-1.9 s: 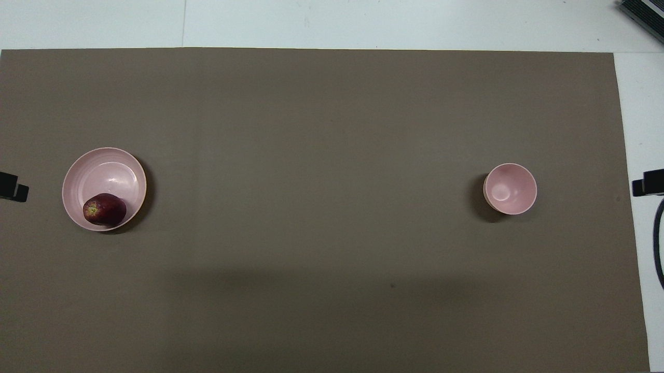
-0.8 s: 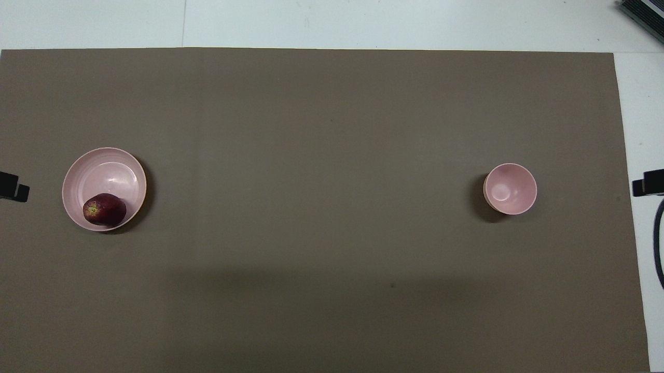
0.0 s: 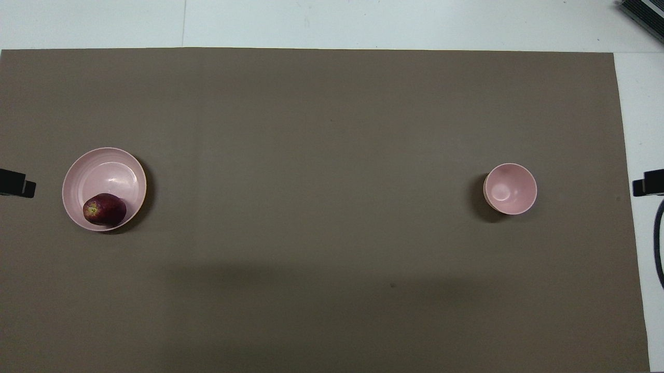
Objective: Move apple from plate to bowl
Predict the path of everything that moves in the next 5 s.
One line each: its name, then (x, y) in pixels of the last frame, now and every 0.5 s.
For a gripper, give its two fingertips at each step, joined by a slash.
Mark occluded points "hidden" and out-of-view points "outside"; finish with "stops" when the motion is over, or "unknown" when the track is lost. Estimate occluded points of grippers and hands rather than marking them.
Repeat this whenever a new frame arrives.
dark red apple: (105, 209) (105, 209) (105, 209) (105, 209) (105, 209) (108, 204) (150, 191) (232, 192) (308, 209) (353, 187) (374, 181)
left gripper: (25, 184)/(35, 190) (72, 190)/(78, 195) (91, 198)/(94, 202) (108, 206)/(107, 212) (117, 206)/(111, 214) (118, 199)/(114, 208) (156, 179)/(154, 190) (237, 180)/(236, 190) (313, 195)/(310, 204) (359, 173)/(356, 184) (379, 168)/(376, 179)
right gripper: (643, 182)/(633, 189) (642, 182)/(632, 189) (642, 182)/(632, 189) (642, 182)/(632, 189) (642, 182)/(632, 189) (642, 183)/(632, 189) (634, 185)/(623, 192) (581, 186)/(570, 201) (483, 175)/(500, 216) (429, 151)/(448, 207) (398, 142)/(414, 201)

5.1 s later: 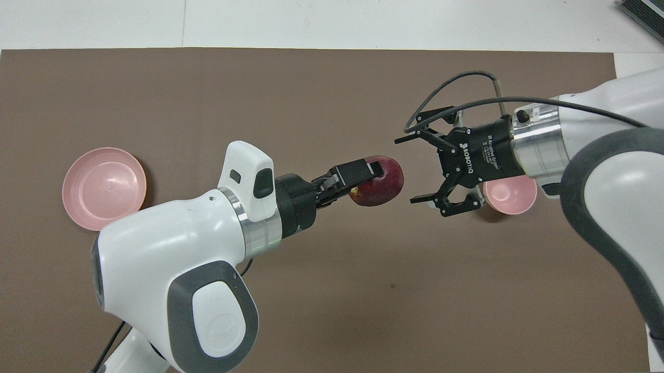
dark red apple: (376, 180) (375, 180) (375, 183) (375, 184) (382, 180) (440, 183) (494, 177) (514, 172) (513, 177) (513, 182) (510, 182)
left gripper: (381, 168)/(378, 179) (380, 168)/(377, 179) (380, 170)/(377, 182) (379, 169)/(377, 183) (366, 163)/(373, 169) (327, 177)/(335, 182) (246, 182)/(249, 187) (144, 172)/(146, 177) (72, 169)/(76, 175) (48, 171)/(55, 176) (43, 171)/(50, 178)
right gripper: (395, 141)/(411, 200) (366, 144)/(383, 204) (369, 153)/(374, 209) (369, 156)/(370, 210) (379, 152)/(379, 205) (429, 163)/(444, 205) (481, 165)/(499, 192) (500, 165)/(520, 183) (499, 171)/(520, 186) stops

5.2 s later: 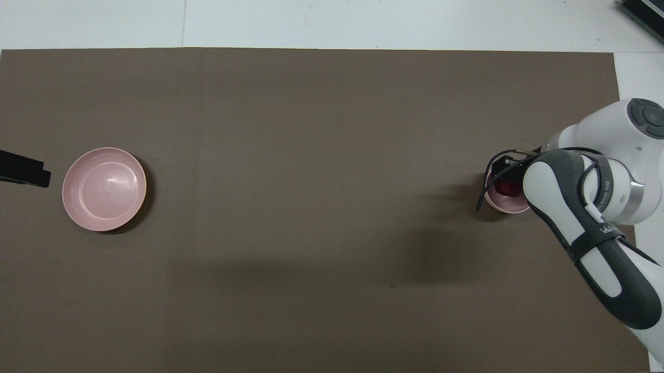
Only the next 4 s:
right gripper: (496, 175)/(517, 191) (494, 176)/(515, 192) (492, 179)/(515, 196) (491, 174)/(519, 195) (510, 153)/(524, 161) (552, 152)/(550, 159) (602, 167)/(595, 176) (630, 187)/(621, 194) (632, 191)/(621, 197)

